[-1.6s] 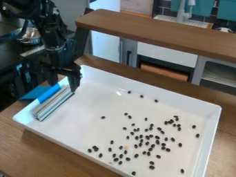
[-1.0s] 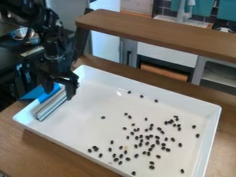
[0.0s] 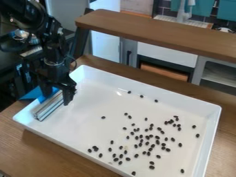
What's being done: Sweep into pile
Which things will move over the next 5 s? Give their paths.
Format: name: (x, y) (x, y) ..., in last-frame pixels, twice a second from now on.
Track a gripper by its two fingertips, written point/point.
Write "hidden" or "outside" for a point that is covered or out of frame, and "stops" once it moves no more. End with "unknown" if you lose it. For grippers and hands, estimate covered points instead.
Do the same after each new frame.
silver aluminum bar: (54, 103) (56, 104) (58, 106) (67, 112) (78, 122) (92, 130) (110, 140) (138, 158) (160, 169) (157, 156) (115, 109)
black beans: (145, 139) (145, 139) (145, 139) (145, 139) (145, 139) (145, 139) (146, 140) (160, 147) (170, 151) (173, 151) (173, 151)
black robot gripper: (46, 97)/(66, 105) (48, 100)/(64, 106) (50, 102)/(61, 107) (59, 109)/(69, 113) (72, 118)/(81, 123) (86, 127)/(96, 132) (103, 136)/(113, 141) (131, 154)/(143, 160) (152, 165)/(165, 172) (149, 152)/(163, 159) (106, 105)/(118, 109)

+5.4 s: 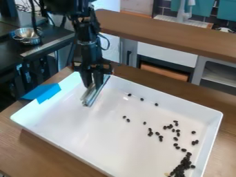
silver aluminum bar: (96, 89) (96, 95) (105, 103) (107, 105) (118, 108) (131, 114) (142, 120) (146, 123) (154, 130) (161, 134) (159, 132)
black beans: (173, 151) (173, 151) (173, 151) (173, 151) (173, 151) (174, 152) (175, 152) (176, 153) (179, 155) (183, 158) (186, 159)
black robot gripper: (88, 87)/(98, 90) (89, 93)/(99, 95) (99, 101)/(109, 104) (101, 102)/(111, 105) (112, 106)/(122, 109) (125, 111)/(136, 114) (137, 117)/(147, 121) (140, 120)/(152, 125) (149, 126)/(160, 131) (155, 130)/(166, 135) (151, 127)/(163, 132)

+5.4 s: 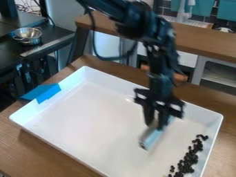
silver aluminum bar: (157, 130) (155, 128) (153, 126) (151, 124) (160, 128) (163, 127) (183, 138) (184, 143) (145, 123) (110, 109) (85, 107)
black beans: (188, 159) (188, 159) (188, 159) (188, 159) (188, 159) (190, 158) (192, 158) (193, 158) stops
black robot gripper: (149, 125)/(160, 130) (147, 124)/(159, 128) (146, 122)/(158, 126) (145, 121)/(157, 125) (154, 125)/(166, 129) (157, 124)/(169, 128) (177, 134)/(190, 139) (177, 139)/(190, 144) (138, 119)/(149, 123) (102, 105)/(112, 109) (79, 103)/(88, 107)

